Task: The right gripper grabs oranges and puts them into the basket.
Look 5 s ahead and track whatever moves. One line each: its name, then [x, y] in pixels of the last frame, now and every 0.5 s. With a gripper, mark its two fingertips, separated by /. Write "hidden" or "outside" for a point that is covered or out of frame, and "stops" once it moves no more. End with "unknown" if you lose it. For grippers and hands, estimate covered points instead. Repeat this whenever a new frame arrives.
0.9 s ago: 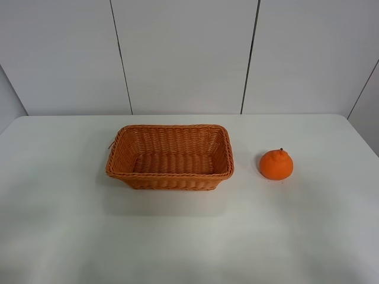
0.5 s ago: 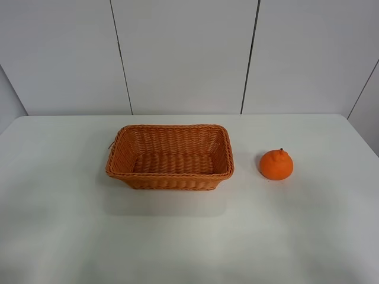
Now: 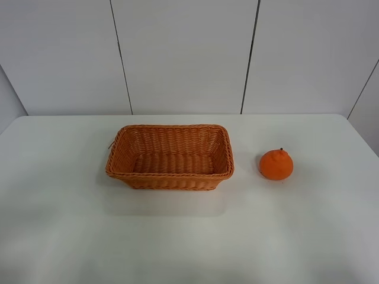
orange with short stem: [276, 164] [276, 164] [276, 164] [276, 164] [277, 164] [279, 164] [284, 157] [282, 111] [243, 102] [211, 125] [179, 149]
black robot gripper: outside [312, 147]/[359, 144] [272, 135]/[310, 133] [265, 137]/[302, 133] [263, 152]/[296, 149] [270, 159]/[294, 152] [277, 158]/[295, 148] [275, 112]/[293, 101] [236, 100]/[256, 87] [199, 113]/[225, 98] [162, 125]/[195, 108]

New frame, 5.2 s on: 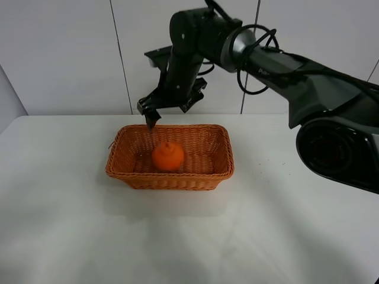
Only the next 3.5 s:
black robot gripper: [150, 130]/[185, 112] [203, 100]/[237, 92] [261, 92]/[297, 89] [282, 96]/[319, 94] [325, 168]/[363, 161] [359, 239]/[378, 237] outside outside

